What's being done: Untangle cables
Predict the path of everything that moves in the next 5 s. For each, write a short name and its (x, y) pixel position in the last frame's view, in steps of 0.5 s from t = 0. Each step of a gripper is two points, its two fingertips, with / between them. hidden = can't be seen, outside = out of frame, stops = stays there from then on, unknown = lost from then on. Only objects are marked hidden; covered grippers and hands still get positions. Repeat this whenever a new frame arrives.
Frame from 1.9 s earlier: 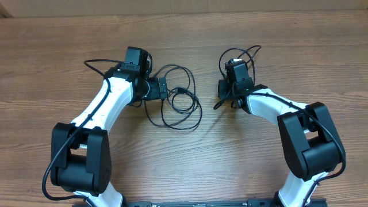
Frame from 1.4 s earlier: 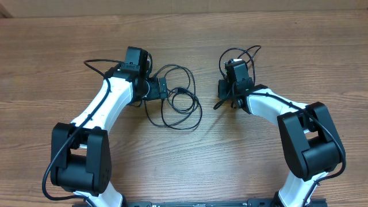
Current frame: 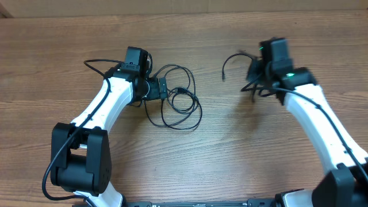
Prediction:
short black cable: (255, 76) (299, 78) (344, 93) (342, 97) (336, 102) (329, 105) stops
robot's right gripper: (260, 70)/(260, 70) (319, 59)/(319, 59) outside (345, 95)/(345, 95) (322, 97)/(323, 99) (307, 96)/(323, 119) (282, 89)/(298, 111) (254, 82)/(273, 100) (247, 81)/(267, 97) (234, 80)/(255, 94) (221, 79)/(244, 90)

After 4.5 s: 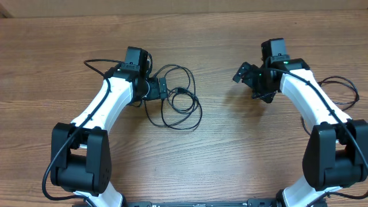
robot's left gripper: (140, 96)/(165, 92) (140, 96)/(165, 92) (140, 96)/(165, 92) (139, 93)/(164, 89) (139, 93)/(164, 89) (138, 68)/(164, 65) (145, 79)/(167, 77) (165, 86)/(184, 88) (171, 96)/(182, 97) (168, 99)/(184, 100) (167, 99)/(184, 100)
robot's right gripper: (234, 80)/(255, 94) (221, 79)/(244, 90) (206, 85)/(227, 93) (211, 95)/(211, 95) (204, 99)/(218, 104) (203, 100)/(226, 111) (205, 100)/(227, 112) (214, 99)/(236, 112) (224, 97)/(244, 112) stops

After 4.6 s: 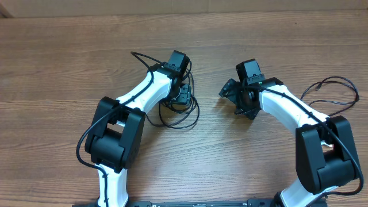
robot's left gripper: (167, 98)/(185, 100) (166, 99)/(183, 100) (165, 99)/(179, 100) (165, 98)/(177, 99) (161, 97)/(176, 98) (162, 97)/(174, 98) (162, 97)/(173, 98) (171, 99)/(183, 99) (179, 103)/(191, 104) (186, 107)/(189, 107) (187, 111)/(192, 111)

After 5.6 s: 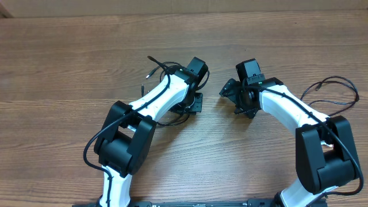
robot's left gripper: (187, 112)/(192, 112) (189, 115)/(189, 115) (183, 98)/(183, 98) (175, 93)/(176, 93) (176, 93)/(176, 93) (176, 92)/(176, 92) (176, 92)/(176, 92) (176, 92)/(176, 92) (178, 92)/(178, 92) (179, 81)/(179, 81) (169, 79)/(169, 79)
robot's right gripper: (224, 94)/(243, 109) (227, 98)/(239, 107) (213, 96)/(225, 105) (205, 94)/(218, 104) (196, 96)/(216, 107) (198, 95)/(218, 106) (200, 97)/(220, 109) (200, 98)/(219, 108) (205, 101)/(214, 105) stops

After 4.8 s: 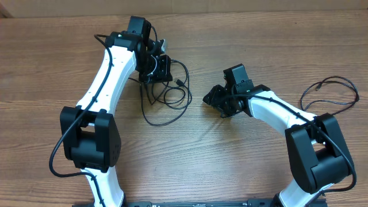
tangled black cable bundle: (166, 93) (165, 92) (161, 93) (157, 93) (155, 94) (154, 94) (153, 94) stops
robot's left gripper: (172, 79)/(172, 79) (163, 80)/(163, 80) (155, 89)/(155, 89) (151, 91)/(151, 91) (149, 92)/(152, 91) (150, 91)/(150, 91) (150, 92)/(150, 92) (146, 92)/(146, 92) (143, 98)/(145, 97) (134, 89)/(152, 86) (138, 80)/(162, 75)

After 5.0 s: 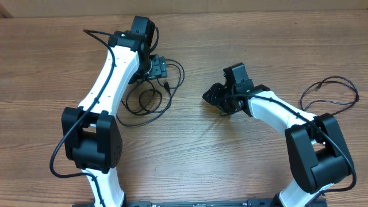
robot's left gripper: (138, 80)/(162, 75) (143, 81)/(166, 76) (151, 86)/(169, 84) (152, 87)/(169, 84) (154, 83)/(170, 81) (154, 84)/(170, 81) (154, 86)/(169, 84) (154, 91)/(169, 89) (154, 93)/(169, 91) (155, 91)/(169, 89) (157, 89)/(168, 87)

